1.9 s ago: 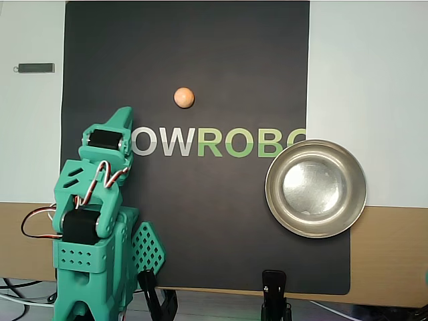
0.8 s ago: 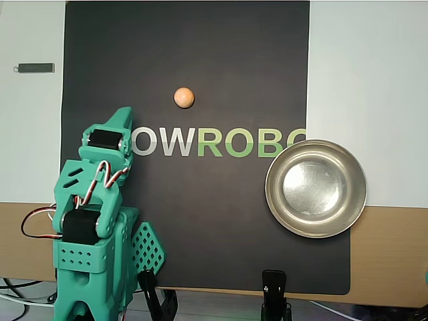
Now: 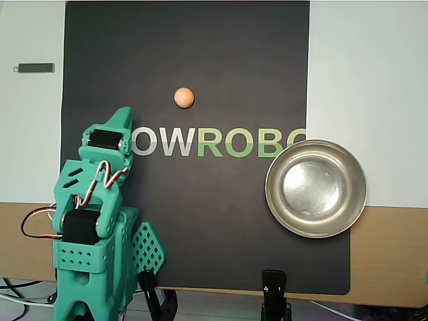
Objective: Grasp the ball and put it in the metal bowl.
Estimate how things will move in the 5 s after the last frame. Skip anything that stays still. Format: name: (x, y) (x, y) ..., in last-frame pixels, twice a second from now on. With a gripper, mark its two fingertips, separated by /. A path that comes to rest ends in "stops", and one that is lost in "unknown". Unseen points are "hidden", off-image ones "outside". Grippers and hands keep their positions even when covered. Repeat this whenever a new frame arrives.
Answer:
teal gripper: (126, 112)/(127, 108) (126, 112)/(127, 108) (126, 112)/(127, 108) (126, 112)/(127, 108) (126, 112)/(127, 108) (126, 107)/(127, 102) (124, 100)/(124, 95) (125, 93)/(126, 88) (133, 91)/(134, 86) (137, 92)/(137, 87) (137, 92)/(138, 87)

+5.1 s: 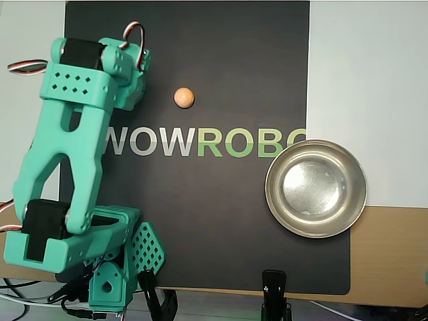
teal gripper: (137, 92)/(138, 87) (143, 94)/(144, 89) (149, 96)/(150, 90) (157, 98)/(158, 93) (165, 101)/(167, 96) (173, 104)/(175, 100) (179, 104)/(181, 100) (177, 103)/(179, 98) (178, 104)/(180, 99) (179, 103)/(181, 96) (178, 102)/(183, 91)

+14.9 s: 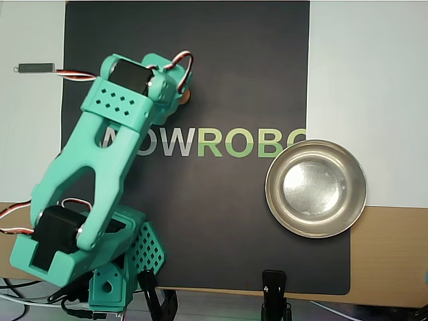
orange ball: (180, 95) (178, 88) (187, 84) (203, 88) hidden hidden hidden hidden hidden hidden hidden
teal gripper: (175, 104)/(183, 86) (173, 97)/(181, 79) (182, 93)/(191, 75) (201, 100)/(212, 82) (225, 114)/(237, 98) (260, 136)/(275, 123) (279, 162)/(296, 152) (298, 188)/(317, 182) (311, 201)/(331, 196) (314, 196)/(334, 191) (314, 196)/(334, 191)

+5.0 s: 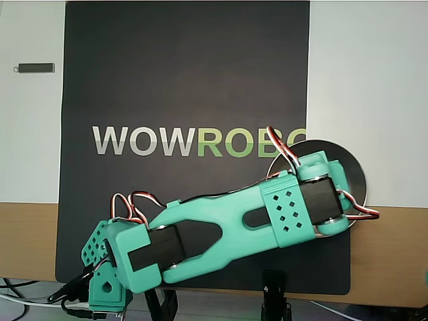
teal gripper: (314, 196)/(334, 191) (314, 196)/(334, 191) (314, 196)/(335, 190) (314, 196)/(337, 190) (314, 196)/(339, 189) (313, 196)/(338, 189) (302, 183)/(326, 174) (274, 151)/(297, 137) (226, 131)/(245, 114) (173, 114)/(187, 93) (120, 98)/(129, 73)

